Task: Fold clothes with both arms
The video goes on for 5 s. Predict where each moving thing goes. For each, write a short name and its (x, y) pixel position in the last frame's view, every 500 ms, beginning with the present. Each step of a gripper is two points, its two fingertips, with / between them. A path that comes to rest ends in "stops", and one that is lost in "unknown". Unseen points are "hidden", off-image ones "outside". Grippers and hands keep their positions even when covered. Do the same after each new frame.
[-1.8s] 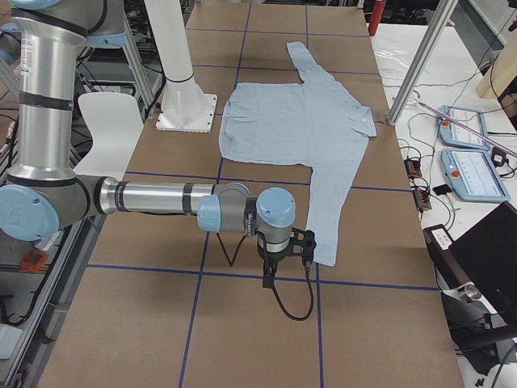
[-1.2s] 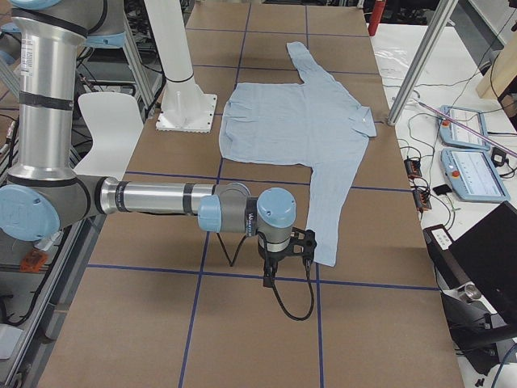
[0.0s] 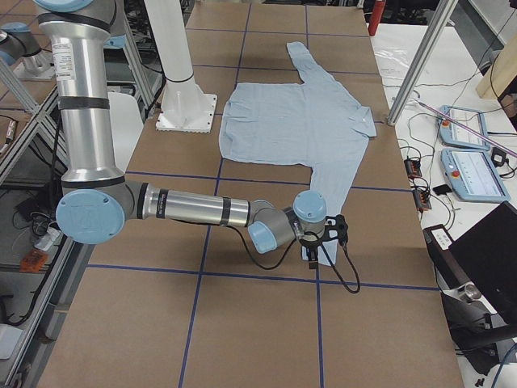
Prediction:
light blue long-sleeved shirt: (302, 133) (302, 133) (302, 133) (302, 133) (302, 133) (302, 133) (302, 133) (302, 132) (301, 128) (300, 125) (299, 122)
robot's right gripper: (309, 237)/(312, 262) (310, 243)/(313, 267) (306, 243)/(309, 264) (305, 246)/(308, 263) (309, 245)/(312, 261) (308, 249)/(310, 265) (310, 256)/(311, 260) (317, 244)/(317, 244) (335, 191)/(335, 192) (344, 128)/(344, 128) (329, 84)/(329, 84)

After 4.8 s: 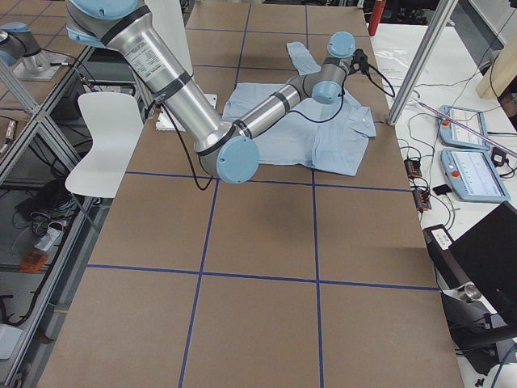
robot's left gripper: outside/(303, 5) outside/(303, 5) outside/(303, 6) outside/(304, 6) (308, 0)/(305, 7) (302, 13)/(302, 19) (299, 22)/(299, 28) (297, 28)/(297, 34) (293, 36)/(293, 42) (293, 39)/(293, 44) (294, 41)/(294, 46)
robot's right gripper: (336, 94)/(336, 94) (319, 85)/(319, 86) (312, 91)/(313, 92) (301, 85)/(305, 92) (299, 80)/(304, 93) (304, 101)/(308, 114) (313, 126)/(319, 140) (317, 148)/(325, 164) (318, 155)/(325, 172) stops

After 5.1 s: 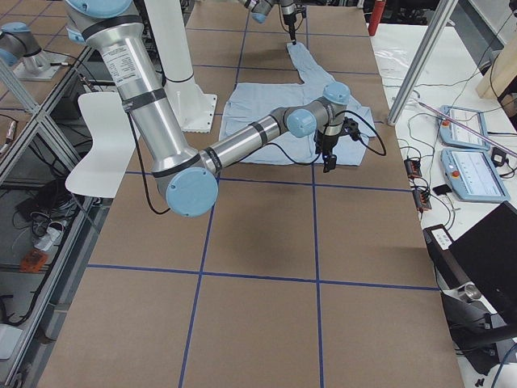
robot's left gripper: (294, 42)/(294, 46) (294, 43)/(294, 46) (295, 43)/(295, 46) (295, 44)/(295, 45) (295, 44)/(295, 44) (299, 41)/(299, 41) (312, 38)/(312, 38) (320, 37)/(320, 37) (325, 40)/(325, 40) (322, 57)/(322, 57) (323, 91)/(323, 91)
robot's right gripper: (318, 155)/(325, 172) (318, 154)/(325, 172) (317, 156)/(325, 173) (317, 157)/(324, 174) (317, 157)/(324, 174) (315, 163)/(322, 181) (311, 173)/(317, 191) (307, 184)/(313, 203) (307, 186)/(313, 205) stops

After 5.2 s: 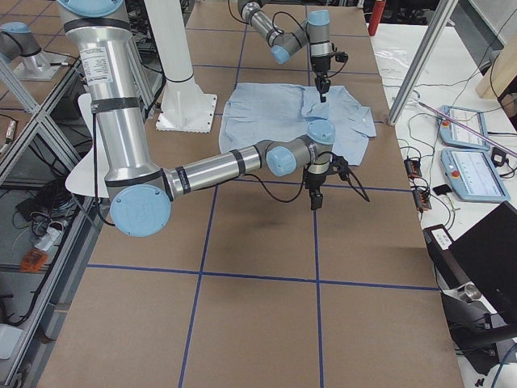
robot's left gripper: (324, 101)/(324, 101) (304, 126)/(304, 126) (297, 125)/(301, 128) (296, 112)/(301, 116) (288, 84)/(289, 89) (279, 65)/(278, 69) (278, 63)/(277, 67) (278, 62)/(277, 67) (278, 62)/(277, 67) (278, 62)/(278, 67) (271, 65)/(272, 71)
robot's right gripper: (308, 189)/(313, 208) (309, 190)/(314, 210) (309, 190)/(314, 209) (307, 179)/(309, 199) (279, 166)/(279, 185) (248, 153)/(246, 170) (232, 151)/(231, 167) (231, 152)/(229, 162) (230, 156)/(229, 163) (229, 160)/(229, 160) (229, 152)/(229, 152)

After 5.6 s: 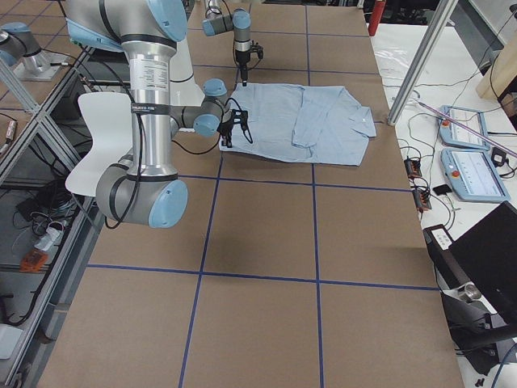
robot's right gripper: (230, 147)/(230, 147) (230, 147)/(230, 147) (231, 147)/(231, 147) (231, 147)/(231, 147) (231, 148)/(231, 148) (234, 148)/(234, 148) (240, 147)/(240, 147) (244, 145)/(244, 145) (246, 145)/(246, 145) (247, 144)/(247, 144) (250, 145)/(250, 145)

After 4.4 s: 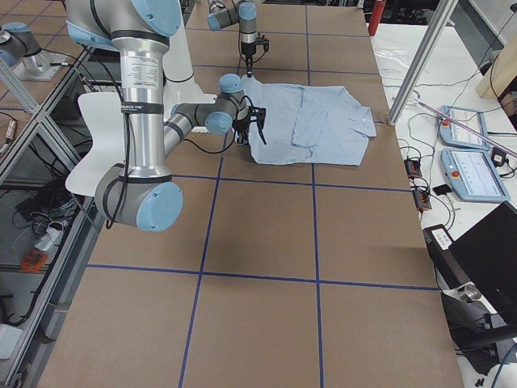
light blue long-sleeved shirt: (302, 124) (303, 123) (305, 123) (311, 121) (317, 121) (322, 121) (327, 121) (331, 122) stops
robot's left gripper: (250, 78)/(250, 78) (250, 78)/(250, 78) (252, 76)/(252, 76) (266, 65)/(266, 65) (282, 58)/(282, 59) (305, 58)/(305, 58) (325, 64)/(325, 64) (331, 70)/(332, 70) (337, 76)/(337, 76) stops
robot's right gripper: (247, 144)/(247, 144) (250, 145)/(250, 145) (254, 143)/(254, 143) (266, 138)/(266, 138) (287, 133)/(287, 134) (312, 131)/(312, 131) (335, 135)/(335, 135) (348, 138)/(348, 138) (353, 147)/(353, 147) stops

